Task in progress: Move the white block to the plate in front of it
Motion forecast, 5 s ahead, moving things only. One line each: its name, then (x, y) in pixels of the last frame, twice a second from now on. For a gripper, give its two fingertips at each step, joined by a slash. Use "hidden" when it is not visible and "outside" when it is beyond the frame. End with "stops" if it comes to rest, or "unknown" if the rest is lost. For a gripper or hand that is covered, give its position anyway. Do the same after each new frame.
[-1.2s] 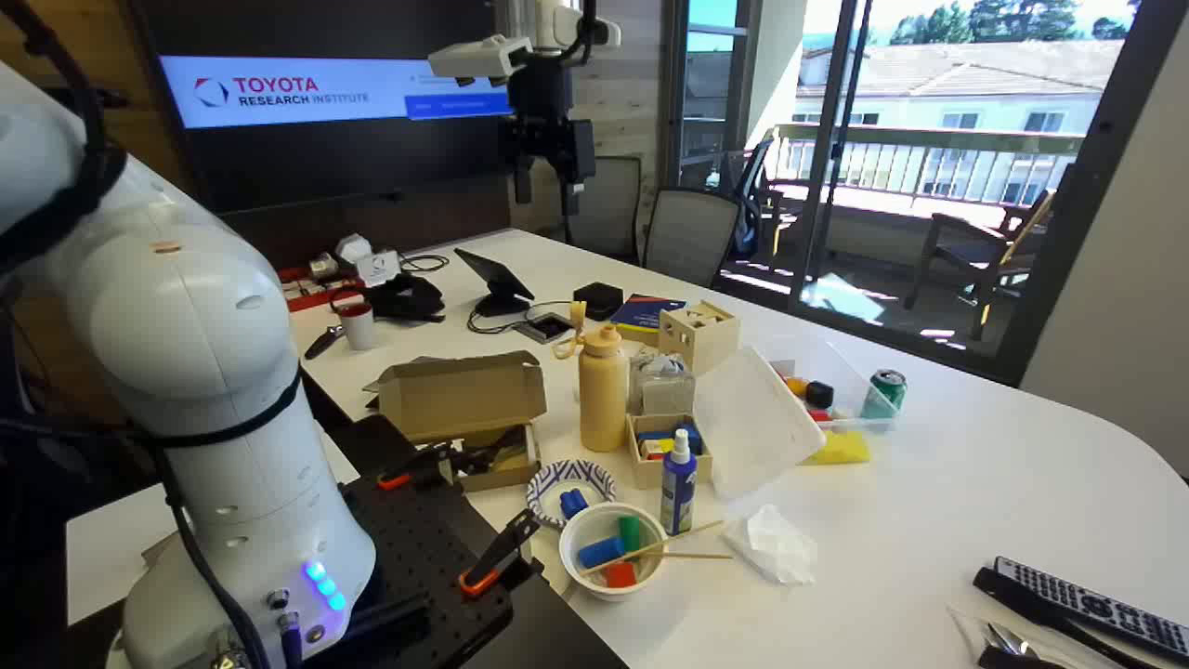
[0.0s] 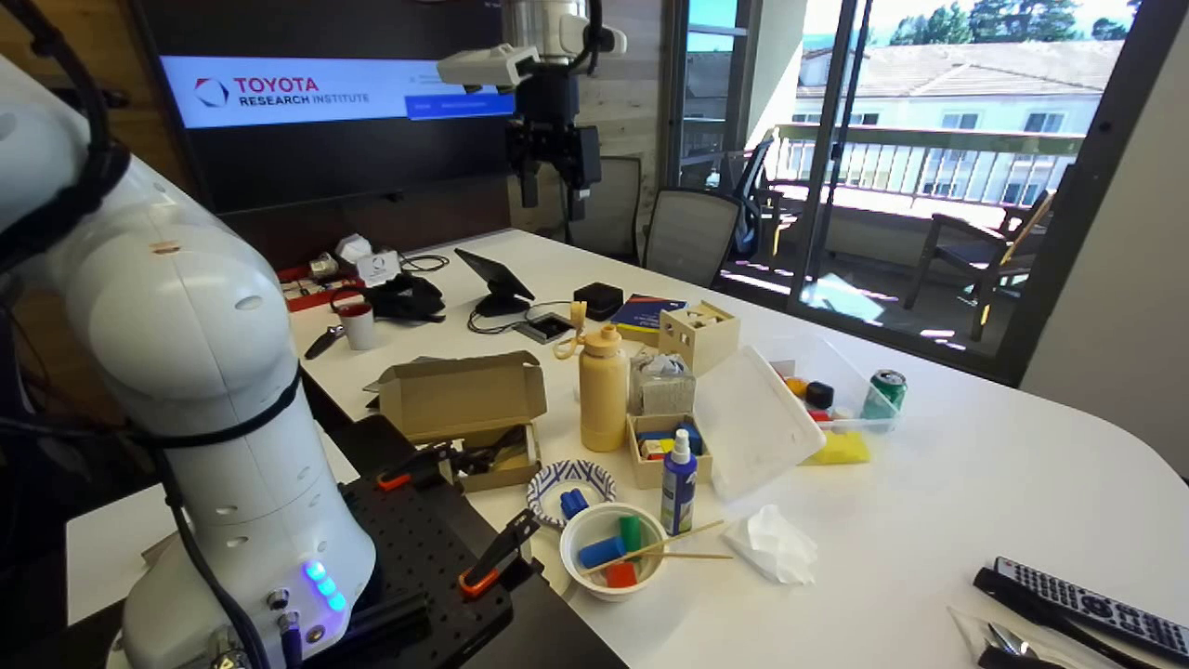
gripper: (577, 219)/(534, 207) (625, 313)/(587, 294) (672, 377)/(641, 355) (677, 411)/(651, 387) (668, 428)/(646, 403) (656, 449)/(636, 423) (657, 450)/(637, 424) (661, 454)/(641, 428) (660, 456)/(645, 437) stops

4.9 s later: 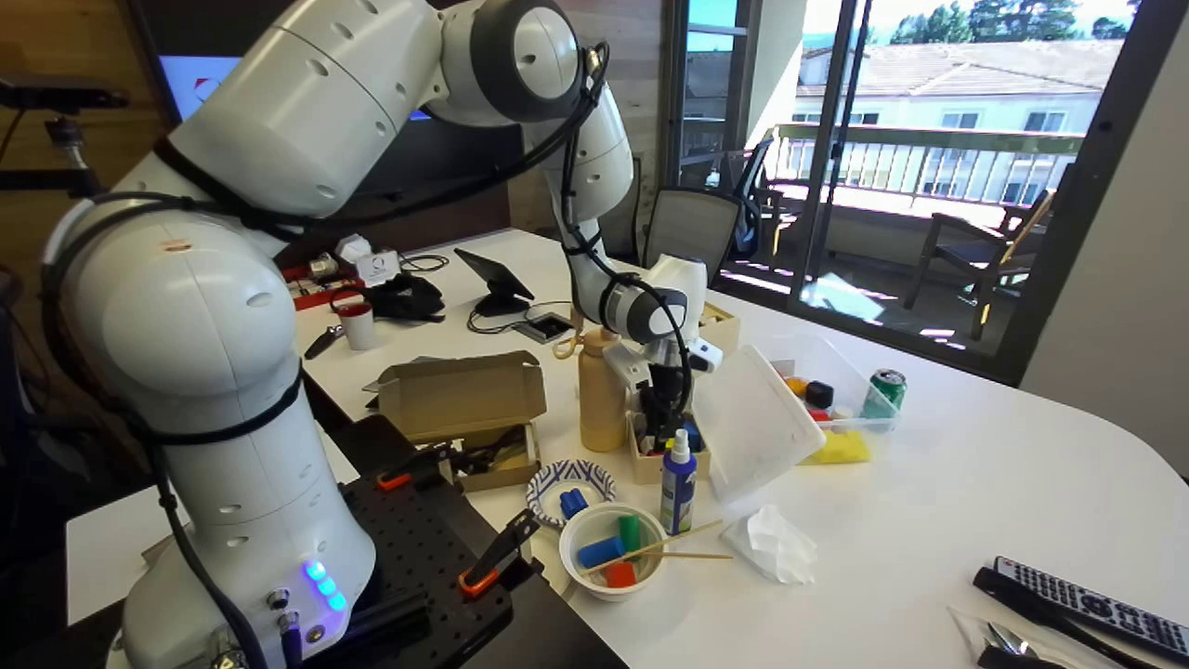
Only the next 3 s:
white block with printed picture: (652, 444) (654, 434) (632, 416) (578, 453) (571, 472) (577, 481) (585, 488)
gripper: (660, 449)/(652, 439) (664, 435)/(656, 425) (638, 412)/(633, 402) (583, 443)/(587, 435) (573, 467)/(579, 457) (593, 475)/(597, 465) (593, 474)/(597, 453)

